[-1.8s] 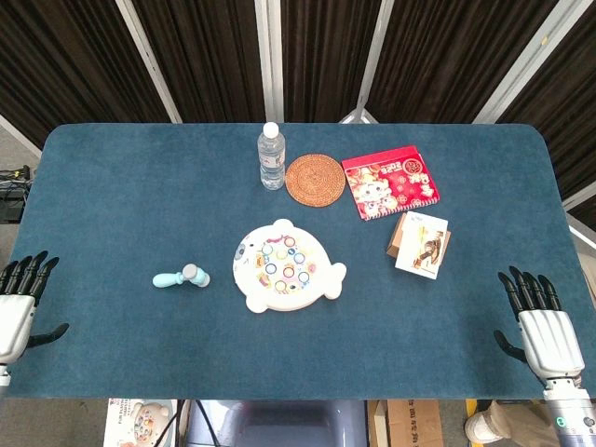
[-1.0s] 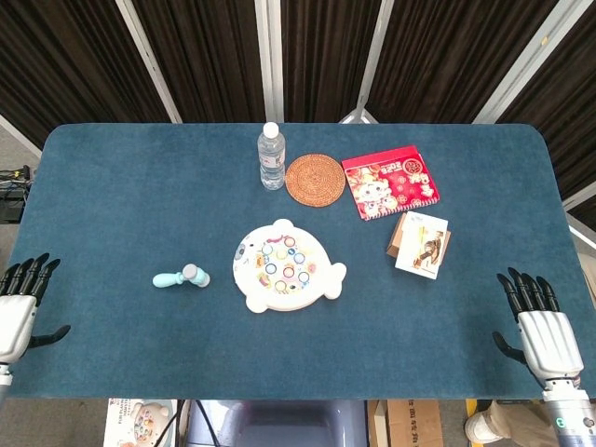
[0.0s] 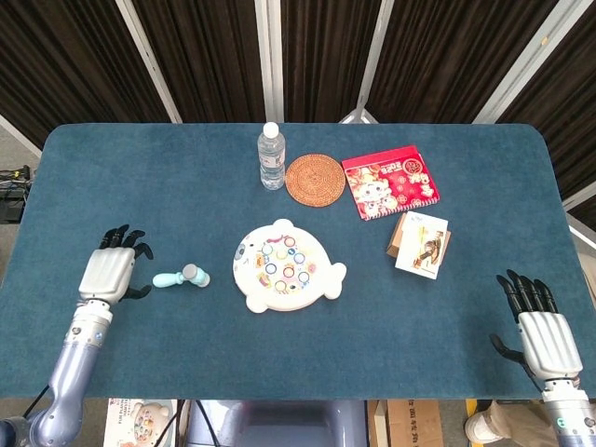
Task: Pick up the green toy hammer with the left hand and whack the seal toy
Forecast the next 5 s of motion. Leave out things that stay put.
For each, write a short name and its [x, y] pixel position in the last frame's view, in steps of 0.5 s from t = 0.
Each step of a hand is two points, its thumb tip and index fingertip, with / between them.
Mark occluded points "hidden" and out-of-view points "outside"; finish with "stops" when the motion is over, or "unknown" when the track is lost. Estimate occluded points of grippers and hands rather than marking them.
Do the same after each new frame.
green toy hammer: [183, 277] [183, 277] [183, 277] [183, 277] [184, 277] [185, 277] [190, 271] [204, 256] [234, 240] [252, 236] [253, 237]
left robot hand: [150, 288]/[152, 258] [171, 280]/[173, 263] [179, 281]/[181, 266] [185, 282]/[186, 266] [188, 283]/[190, 267] [189, 283]/[191, 267] [194, 278]/[194, 263] [207, 264]/[207, 248] [237, 250]/[238, 232] [253, 244]/[257, 227] [255, 245]/[258, 229]

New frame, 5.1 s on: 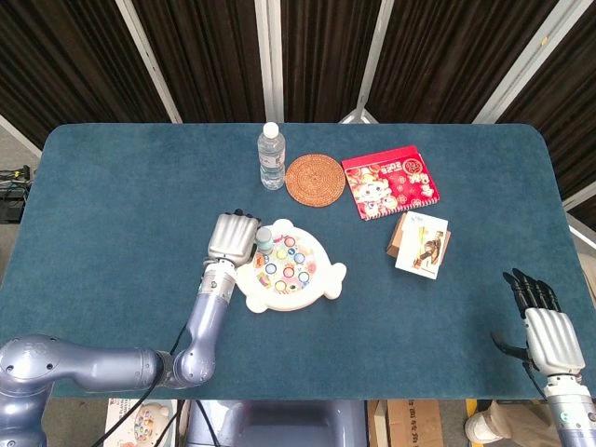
green toy hammer: [252, 237] [257, 238] [273, 238] [273, 242] [266, 243] [216, 252] [184, 263] [176, 273] [177, 278] [174, 284] [173, 282]
left robot hand: [254, 246]/[258, 229] [260, 247]/[263, 230] [276, 247]/[279, 229] [275, 250]/[279, 233] [269, 251]/[271, 234] [219, 260]/[221, 242] [186, 271]/[189, 254] [179, 280]/[182, 264] [182, 284]/[185, 269] stops

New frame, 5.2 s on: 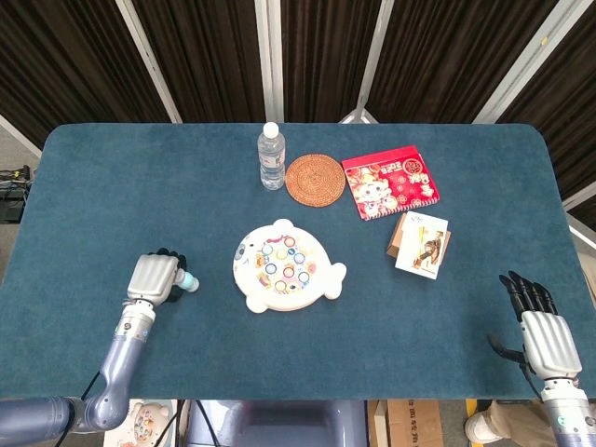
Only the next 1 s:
left robot hand: [180, 288]/[184, 268] [173, 298]/[181, 253] [161, 297]/[162, 235]

